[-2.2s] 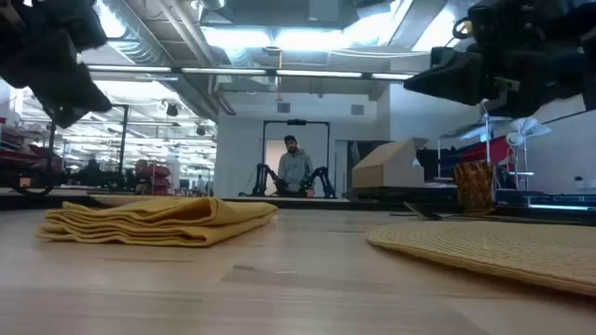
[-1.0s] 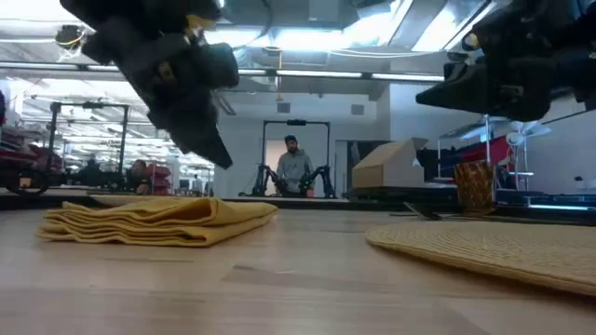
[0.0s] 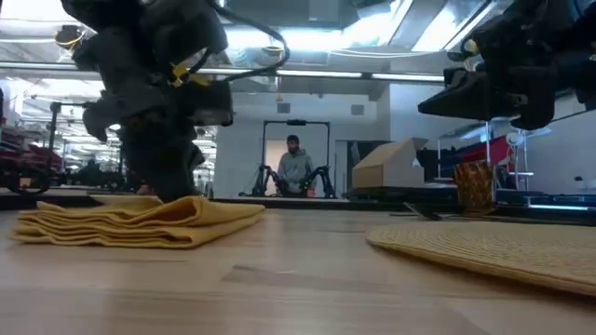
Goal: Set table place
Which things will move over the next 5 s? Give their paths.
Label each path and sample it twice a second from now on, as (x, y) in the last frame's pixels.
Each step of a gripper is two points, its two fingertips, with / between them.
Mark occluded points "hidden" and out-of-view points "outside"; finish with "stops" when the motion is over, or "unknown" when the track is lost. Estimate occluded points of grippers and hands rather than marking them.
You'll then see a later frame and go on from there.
folded yellow napkin: (140, 221) (106, 221) stops
metal fork: (443, 216) (443, 216) (443, 216) (443, 216) (443, 216) (443, 216) (443, 216) (443, 215) (432, 207) (376, 168) (342, 150)
left gripper: (179, 210)/(191, 207) (164, 205)/(174, 201) (182, 196)/(189, 194) (194, 196)/(200, 194) (193, 196)/(199, 194) (192, 196)/(198, 194) (191, 196)/(198, 193) (189, 196)/(196, 193) (184, 198)/(192, 194) (170, 203)/(178, 200) (168, 161)/(176, 157)
right gripper: (418, 111)/(419, 106) (418, 111)/(419, 106) (424, 117)/(426, 115) (435, 133)/(441, 135) (433, 164)/(443, 166) (435, 191)/(449, 193) (442, 211)/(460, 212) (444, 216)/(457, 217) (433, 210)/(439, 211) (377, 174)/(384, 177) (345, 158)/(352, 162)

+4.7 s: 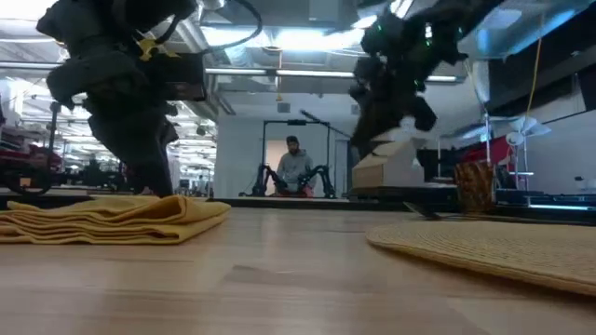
metal fork: (350, 139) (337, 157) (318, 181) (307, 194) (297, 207) (286, 221) stops
left gripper: (165, 203)/(173, 199) (170, 134)/(177, 129) (170, 106)/(177, 101) (167, 107)/(174, 102) (166, 108)/(173, 103) (167, 107)/(174, 103) (179, 95)/(186, 90) (204, 82)/(211, 76) (228, 96)/(234, 89) (248, 99)/(255, 93) (273, 108)/(279, 102)
right gripper: (352, 145)/(359, 151) (341, 166)/(347, 169) (320, 186)/(326, 189) (308, 196)/(313, 197) (302, 194)/(310, 197) (311, 188)/(321, 190) (377, 171)/(383, 171) (417, 153)/(423, 154) (406, 145)/(413, 149) (404, 146)/(411, 151) (422, 110)/(427, 115)

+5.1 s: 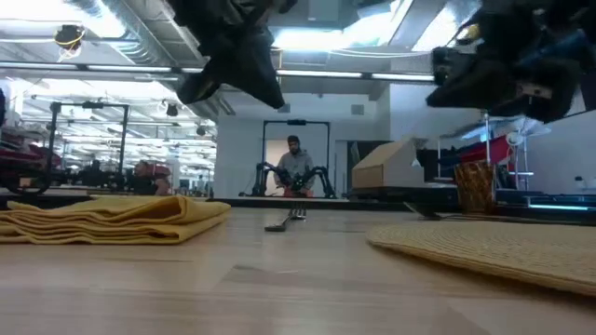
metal fork: (286, 221) (286, 221) (286, 221) (286, 221) (286, 221) (286, 221) (286, 221) (284, 221) (315, 181) (228, 124) (192, 138)
left gripper: (278, 110)/(284, 104) (278, 124)/(285, 120) (298, 189)/(304, 188) (299, 198)/(304, 197) (301, 203)/(308, 202) (294, 210)/(306, 208) (281, 221)/(299, 218) (284, 222)/(291, 221) (317, 178)/(325, 176) (246, 139)/(257, 139) (215, 147)/(227, 149)
right gripper: (426, 100)/(431, 106) (460, 100)/(464, 104) (460, 117)/(467, 125) (456, 112)/(463, 119) (456, 108)/(463, 116) (456, 109)/(464, 116) stops

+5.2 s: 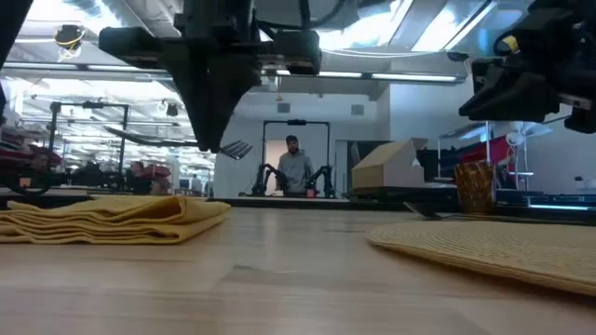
metal fork: (179, 143) (139, 172) (144, 194) (129, 205) (141, 206) (139, 207) stops
left gripper: (204, 151)/(215, 153) (162, 173)/(173, 173) (165, 193)/(175, 193) (149, 204)/(159, 203) (158, 205)/(168, 203) (156, 205)/(166, 203) (152, 205)/(169, 203) (149, 207)/(173, 203) (177, 189)/(192, 186) (282, 131)/(292, 125) (314, 191)/(323, 187)
right gripper: (458, 113)/(467, 119) (458, 112)/(467, 119) (458, 112)/(467, 119) (458, 112)/(467, 119) (458, 112)/(467, 119) (458, 112)/(467, 119) (458, 112)/(467, 119) (458, 112)/(467, 119) (458, 112)/(467, 119) (455, 100)/(460, 105) (452, 86)/(454, 91)

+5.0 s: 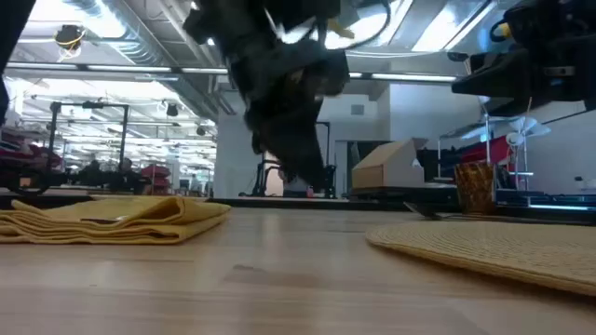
round woven yellow placemat: (549, 251) (549, 251) (549, 251) (549, 251) (515, 257) (480, 262) (453, 254) (427, 245) (412, 240) stops
left gripper: (315, 193)/(323, 188) (291, 231)/(300, 227) (327, 224)/(335, 220) (400, 212)/(408, 207) (342, 219)/(351, 215) (284, 226)/(293, 223) (272, 211)/(280, 208) (260, 195)/(266, 192) (250, 181)/(257, 177) (245, 167)/(253, 162) (242, 161)/(250, 156)
right gripper: (452, 86)/(453, 91) (444, 82)/(446, 88) (441, 79)/(443, 85) (441, 79)/(443, 85) (441, 80)/(443, 85) (441, 80)/(443, 86) (442, 81)/(444, 87) (443, 83)/(445, 88) (449, 104)/(454, 109) (462, 156)/(475, 157) (470, 188)/(486, 189)

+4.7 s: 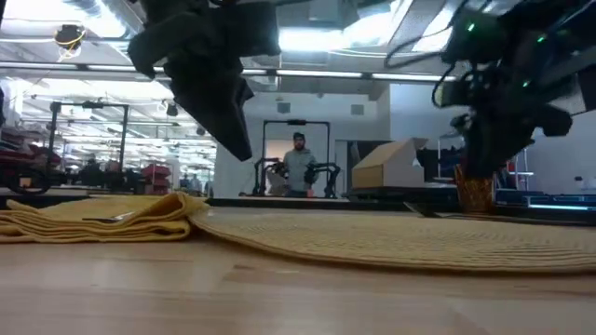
folded yellow napkin: (100, 219) (100, 219) (100, 219) (97, 218) (94, 218) (91, 218) stops
metal fork: (136, 210) (136, 210) (136, 210) (133, 210) (130, 210) (127, 210) (127, 210) (123, 210) stops
left gripper: (243, 161)/(251, 156) (241, 161)/(249, 156) (238, 161)/(246, 155) (237, 160)/(246, 155) (237, 160)/(246, 154) (237, 159)/(246, 154) (237, 159)/(245, 154) (237, 159)/(245, 154) (237, 159)/(245, 154) (237, 160)/(245, 155) (213, 183)/(223, 178)
right gripper: (468, 177)/(483, 177) (472, 196)/(487, 197) (477, 216)/(491, 217) (476, 215)/(491, 217) (475, 210)/(489, 212) (473, 205)/(488, 207) (469, 215)/(486, 217) (462, 219)/(473, 220) (470, 213)/(478, 214) (486, 212)/(498, 213) (501, 220)/(515, 221)

